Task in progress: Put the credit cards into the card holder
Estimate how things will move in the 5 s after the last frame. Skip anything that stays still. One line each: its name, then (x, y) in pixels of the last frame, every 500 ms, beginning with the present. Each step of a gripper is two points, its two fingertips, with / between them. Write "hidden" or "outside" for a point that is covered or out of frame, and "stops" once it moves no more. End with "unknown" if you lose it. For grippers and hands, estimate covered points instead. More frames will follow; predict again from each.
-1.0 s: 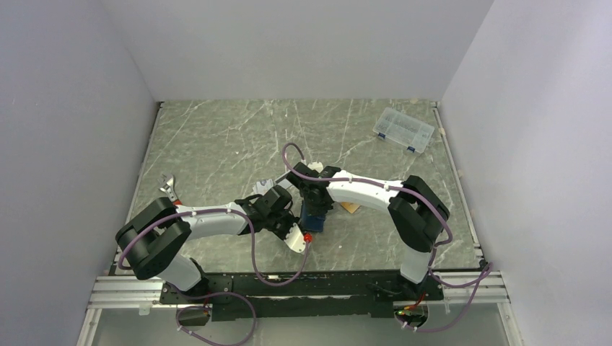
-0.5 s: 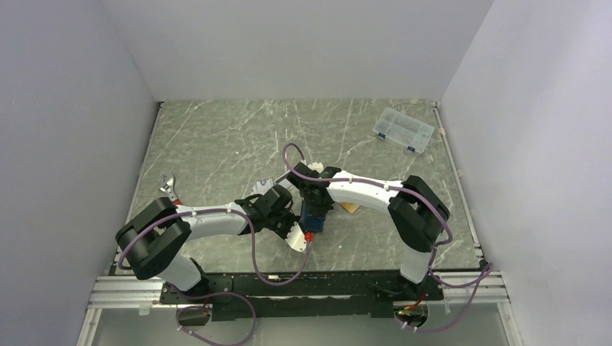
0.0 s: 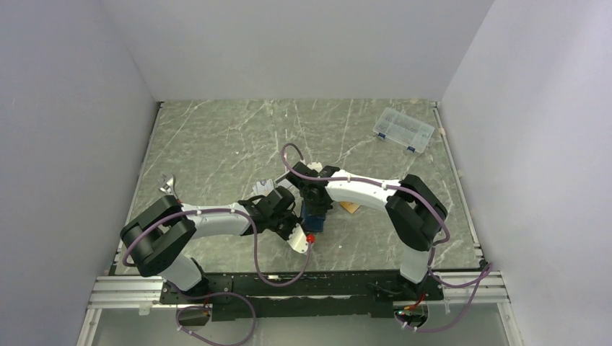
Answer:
robot's left gripper: (298, 225)/(298, 225) (298, 225)/(298, 225) (298, 224)/(298, 224) (298, 224)/(298, 224) (298, 222)/(294, 229) (261, 169)/(266, 196) (213, 152)/(230, 168) (185, 174)/(207, 175) (185, 171)/(208, 174) (204, 172)/(228, 179) (196, 166)/(222, 171)
robot's right gripper: (316, 215)/(316, 215) (317, 216)/(317, 216) (318, 219)/(318, 219) (317, 220)/(317, 220) (305, 220)/(318, 217) (294, 211)/(319, 207) (317, 149)/(345, 150) (397, 169)/(423, 179) (413, 169)/(437, 183) (402, 170)/(427, 180) (399, 168)/(424, 177)

